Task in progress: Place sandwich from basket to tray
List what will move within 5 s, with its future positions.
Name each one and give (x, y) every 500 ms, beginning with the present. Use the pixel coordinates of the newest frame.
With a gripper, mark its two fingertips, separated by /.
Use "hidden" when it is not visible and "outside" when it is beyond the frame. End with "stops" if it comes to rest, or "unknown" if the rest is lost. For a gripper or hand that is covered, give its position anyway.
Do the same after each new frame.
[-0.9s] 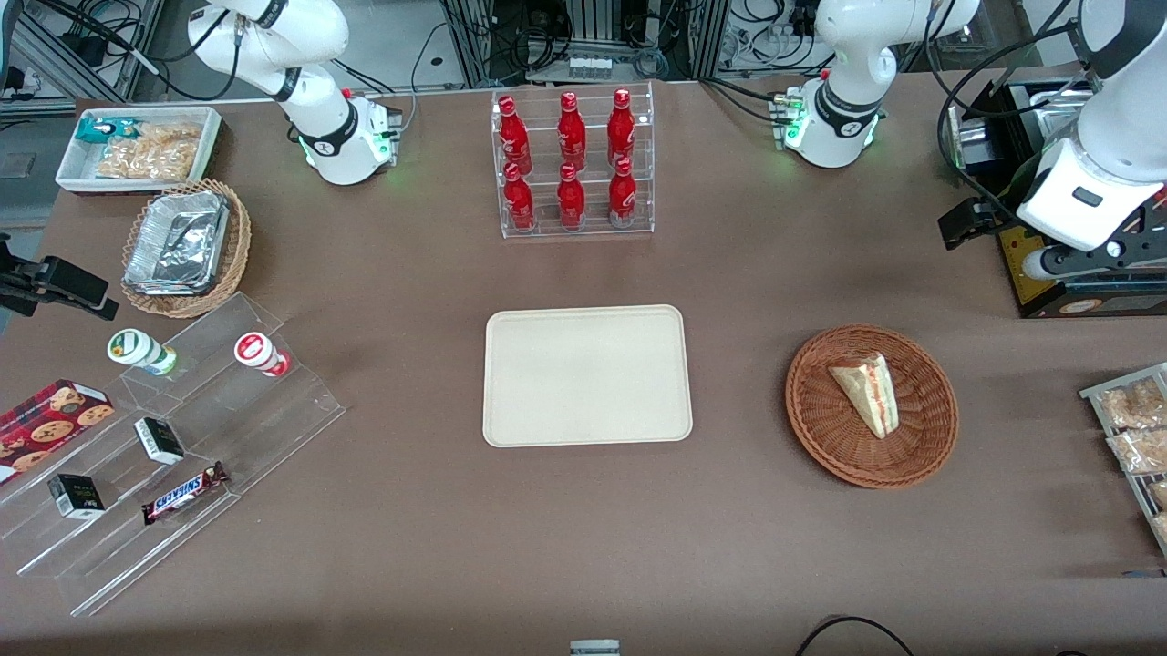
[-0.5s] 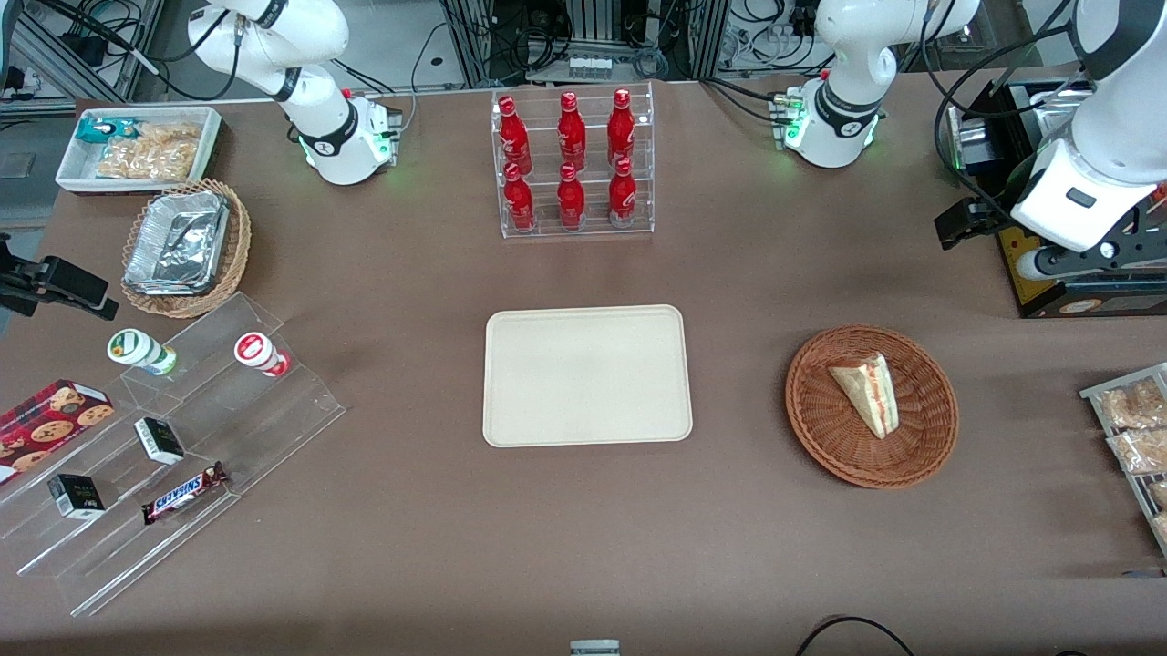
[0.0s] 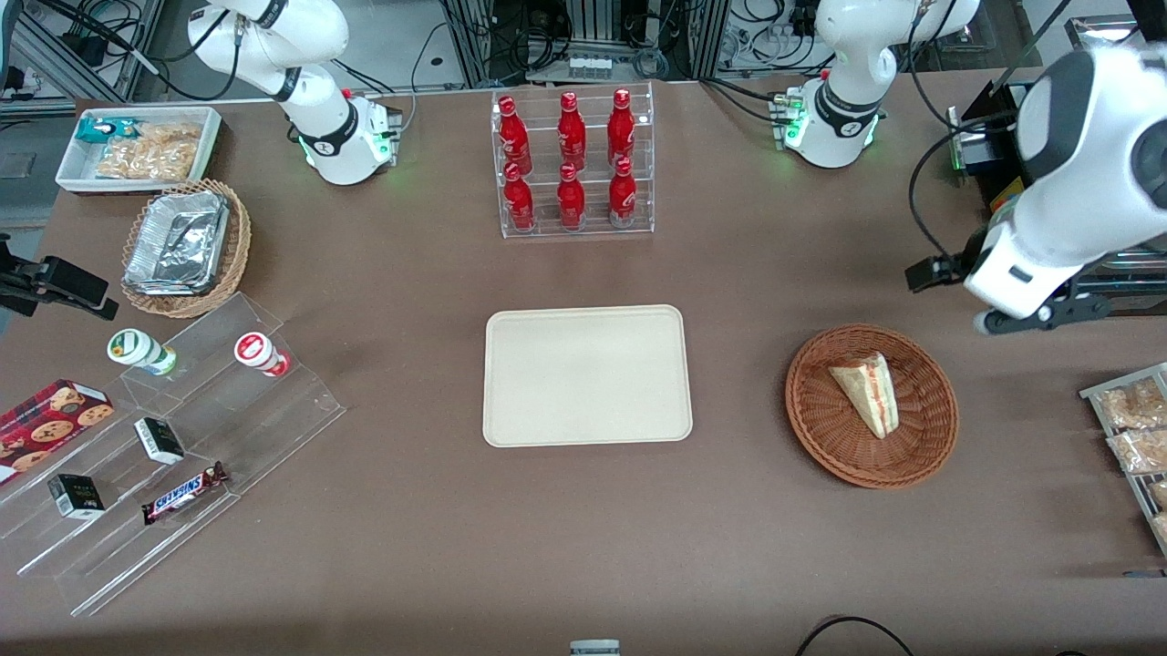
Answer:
triangular sandwich: (868, 392) (868, 392) (868, 393) (868, 395) (868, 396) (819, 390) (759, 382) (683, 377) (608, 372) stops
gripper: (917, 287)/(983, 275) (871, 344)/(923, 329) (849, 368)/(895, 348) (843, 378)/(884, 356) (856, 375)/(869, 367) (849, 379)/(856, 375) (745, 341)/(753, 339) (639, 319)/(648, 318) (604, 342)/(615, 341) (589, 350)/(618, 347) (635, 378)/(687, 363)

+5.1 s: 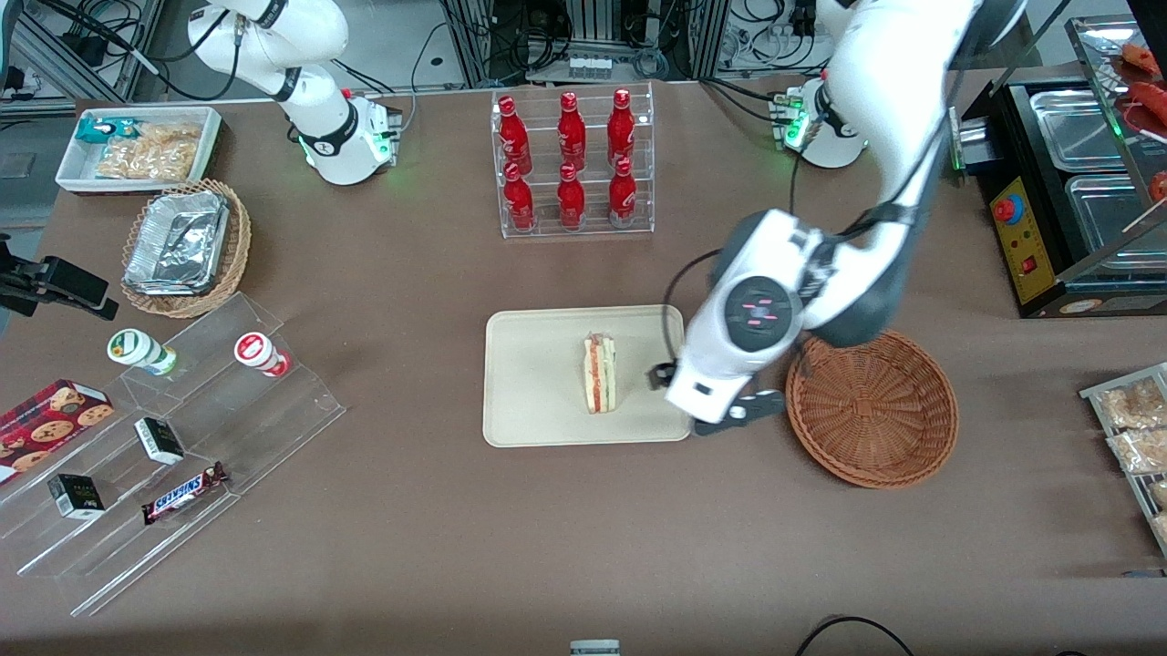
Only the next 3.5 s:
gripper: (668, 381)/(722, 363) (837, 319)/(904, 305) (882, 297)/(956, 283) (921, 292)/(996, 277) (904, 282)/(980, 269) (907, 275)/(983, 262) (922, 273)/(999, 263) (947, 257)/(1027, 248)

